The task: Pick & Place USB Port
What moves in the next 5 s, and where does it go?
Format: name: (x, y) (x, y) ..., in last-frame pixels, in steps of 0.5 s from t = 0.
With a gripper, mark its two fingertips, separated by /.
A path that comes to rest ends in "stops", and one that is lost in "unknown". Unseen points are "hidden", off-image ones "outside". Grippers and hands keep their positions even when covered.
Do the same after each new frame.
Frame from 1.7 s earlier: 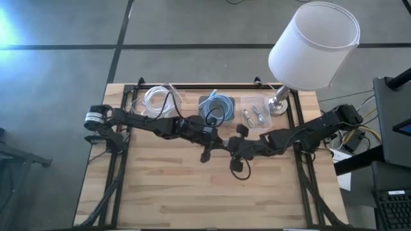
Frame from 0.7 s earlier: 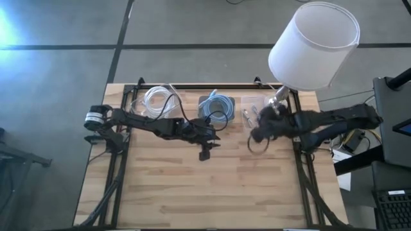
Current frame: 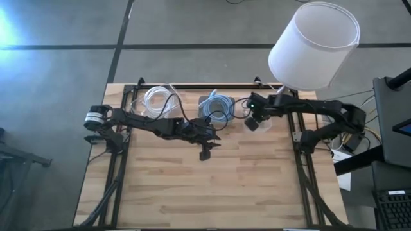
robot's left gripper: (220, 139)/(220, 144) (220, 139)/(220, 144) (220, 139)/(220, 144) (217, 135)/(217, 140) (193, 123)/(194, 128) (176, 120)/(177, 124) (171, 121)/(172, 125) (166, 121)/(167, 125) (164, 124)/(165, 128) stops
robot's right gripper: (255, 117)/(256, 116) (254, 122)/(255, 121) (252, 121)/(254, 118) (251, 125)/(255, 121) (252, 126)/(252, 121) (253, 128)/(253, 123) (253, 130)/(253, 125) (257, 131)/(257, 126) (259, 132)/(259, 127) (258, 134)/(257, 130) (256, 135)/(257, 132)

